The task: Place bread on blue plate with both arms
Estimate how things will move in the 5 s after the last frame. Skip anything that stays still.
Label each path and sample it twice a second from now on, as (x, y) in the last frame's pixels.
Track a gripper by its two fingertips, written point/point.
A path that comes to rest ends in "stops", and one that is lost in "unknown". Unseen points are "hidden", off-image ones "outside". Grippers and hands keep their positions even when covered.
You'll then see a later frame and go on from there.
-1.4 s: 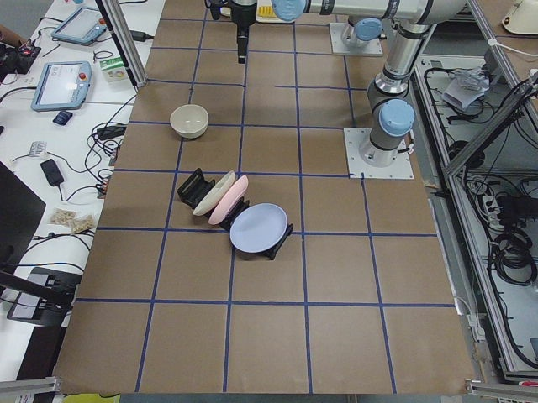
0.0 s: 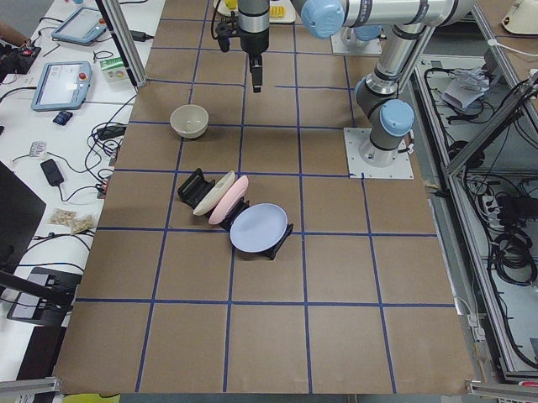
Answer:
blue plate: (259, 228) (259, 228) (259, 228) (259, 228) (259, 228) (259, 228) (260, 228) (262, 228) (262, 227) (267, 218) (278, 186)
left gripper: (257, 92)/(257, 89) (278, 163)/(276, 159) (291, 216)/(287, 211) (287, 228)/(283, 223) (284, 241)/(279, 236) (281, 251)/(276, 245) (279, 249)/(275, 245) (277, 247)/(275, 245) (277, 244)/(274, 242) (281, 234)/(278, 232) (291, 203)/(289, 201)

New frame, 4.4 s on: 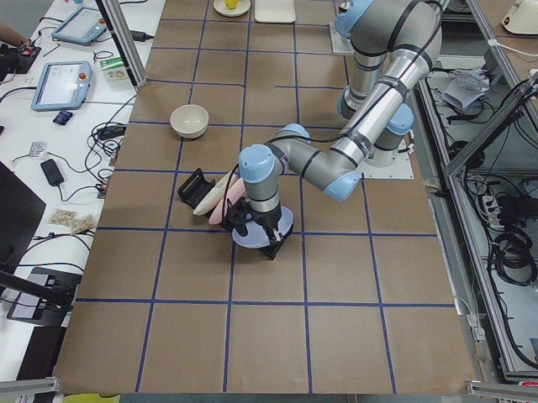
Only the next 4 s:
blue plate: (262, 227) (278, 196) (270, 159) (259, 120) (251, 91) (249, 81) stops
yellow ridged bread: hidden hidden hidden hidden hidden (256, 7) (251, 21) (248, 45) (245, 59)
left gripper: (277, 243)/(274, 240) (292, 213)/(289, 210) (280, 176)/(278, 173) (265, 138)/(264, 135) (256, 107)/(255, 105) (256, 95)/(255, 92) (251, 92)/(250, 88) (245, 80)/(245, 75) (242, 72)/(242, 68)
right gripper: outside outside outside outside outside (250, 9)/(250, 4) (245, 23)/(245, 18) (242, 48)/(242, 43) (240, 62)/(240, 57)

